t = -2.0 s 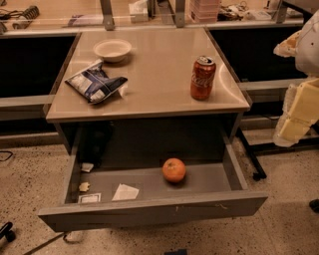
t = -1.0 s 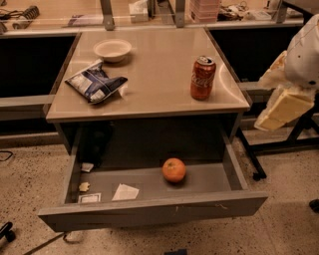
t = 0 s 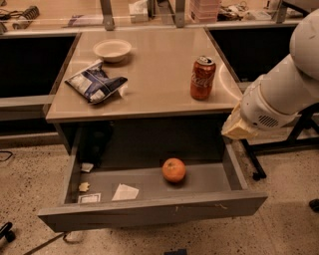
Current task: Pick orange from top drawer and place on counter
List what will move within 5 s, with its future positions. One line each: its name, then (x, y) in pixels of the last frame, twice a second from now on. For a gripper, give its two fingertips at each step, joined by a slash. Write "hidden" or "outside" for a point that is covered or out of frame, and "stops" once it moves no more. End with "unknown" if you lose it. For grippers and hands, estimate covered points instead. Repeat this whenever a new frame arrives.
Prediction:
robot gripper: (223, 128)/(222, 133) (222, 132)/(221, 138) (216, 147)/(215, 152) (202, 154)/(201, 160) (192, 156)/(191, 161) (187, 154)/(185, 164) (184, 147)/(180, 173) (179, 146)/(173, 179) (177, 145)/(170, 187) (177, 147)/(172, 192) (176, 151)/(172, 193)

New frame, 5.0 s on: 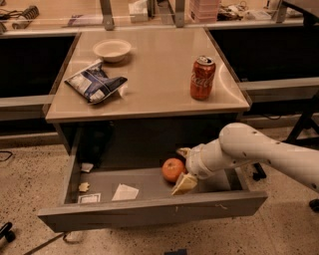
orange: (174, 170) (173, 166) (172, 162) (170, 151) (166, 126) (162, 108) (159, 104) (155, 89) (158, 81) stops
robot gripper: (176, 151)/(172, 193) (173, 149)/(170, 185) (170, 147)/(168, 177) (167, 138)/(165, 164) (163, 114)/(160, 139) (159, 96)/(156, 121) (158, 91)/(153, 116) (155, 79)/(147, 100) (157, 72)/(148, 91) stops

